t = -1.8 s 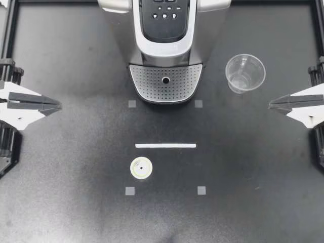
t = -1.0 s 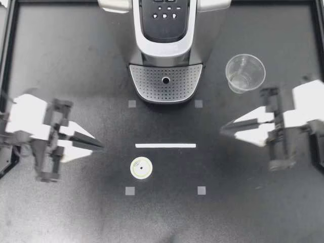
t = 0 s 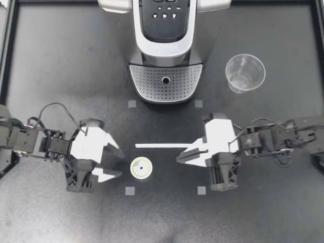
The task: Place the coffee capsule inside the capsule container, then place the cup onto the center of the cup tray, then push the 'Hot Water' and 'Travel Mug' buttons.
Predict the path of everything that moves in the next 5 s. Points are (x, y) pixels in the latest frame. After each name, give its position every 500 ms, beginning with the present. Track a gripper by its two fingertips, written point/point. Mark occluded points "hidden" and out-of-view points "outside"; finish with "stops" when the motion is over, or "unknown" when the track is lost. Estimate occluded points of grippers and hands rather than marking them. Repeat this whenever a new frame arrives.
coffee machine lid with silver handle: (165, 27) (165, 27) (165, 27) (165, 27) (165, 27) (165, 27) (165, 27) (165, 27) (165, 27) (165, 22) (165, 16)
robot's left gripper: (126, 154)/(122, 180) (135, 152)/(129, 187) (142, 151)/(136, 186) (147, 152)/(141, 187) (148, 152)/(143, 187) (148, 157)/(144, 181) stops
robot's right gripper: (179, 160)/(179, 157) (169, 163)/(168, 160) (161, 165)/(161, 161) (156, 166)/(156, 163) (155, 167)/(154, 164) (153, 167)/(153, 164) (157, 163)/(156, 159) (171, 100)/(172, 97) (178, 62)/(179, 59) (176, 43)/(177, 40) outside

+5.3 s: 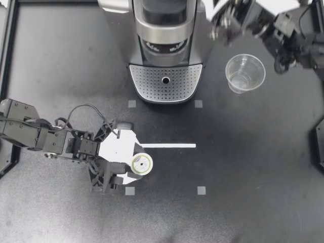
white coffee capsule: (142, 164) (149, 161) (159, 127) (157, 71) (160, 52) (160, 49) (162, 48) (164, 46) (165, 46) (165, 46) hidden
robot's left gripper: (146, 155)/(143, 179) (154, 152)/(150, 177) (163, 115)/(157, 145) (159, 48)/(156, 80) (163, 40)/(162, 71) (163, 35)/(162, 65) (163, 29)/(162, 72) (151, 53)/(153, 99) (124, 99)/(120, 140) stops

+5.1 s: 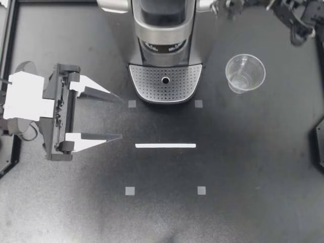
clear plastic cup: (245, 73) (245, 73) (245, 73) (245, 73) (245, 73) (245, 73) (245, 73) (245, 73) (243, 75) (236, 76) (206, 75)
coffee machine lid with silver handle: (164, 14) (163, 19) (164, 27) stops
robot's left gripper: (122, 100)/(119, 140) (122, 101)/(118, 142) (122, 101)/(118, 142) (122, 107)/(118, 146) (128, 114)/(123, 151) (130, 115)/(125, 153) (130, 115)/(125, 153) (129, 116)/(124, 153) (128, 116)/(123, 153) stops
robot's right gripper: outside outside (191, 9)/(192, 7) (241, 52)/(242, 51) (274, 66)/(276, 66) (267, 73)/(280, 73) (262, 73)/(276, 74) (258, 74)/(272, 74) (263, 75)/(267, 75) (256, 73)/(257, 73) (222, 68)/(224, 69)

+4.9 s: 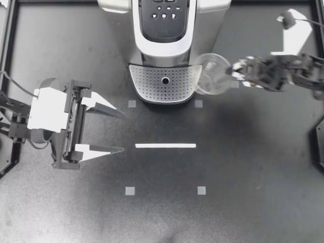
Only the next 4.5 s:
clear plastic cup: (212, 74) (183, 75) (175, 73) (172, 72) stops
robot's left gripper: (126, 117)/(121, 153) (123, 117)/(118, 154) (118, 117)/(113, 153) (117, 117)/(112, 154) (117, 117)/(112, 153) (116, 116)/(111, 153) (117, 109)/(115, 143) (123, 112)/(121, 142) (119, 111)/(114, 142) (118, 111)/(113, 143)
robot's right gripper: (229, 69)/(230, 69) (201, 70)/(203, 70) (192, 66)/(193, 66) (188, 64)/(193, 65) (182, 62)/(194, 64) (196, 67)/(210, 69) (214, 92)/(224, 80) (219, 125)/(220, 102) (226, 124)/(226, 99) (226, 125)/(225, 100)

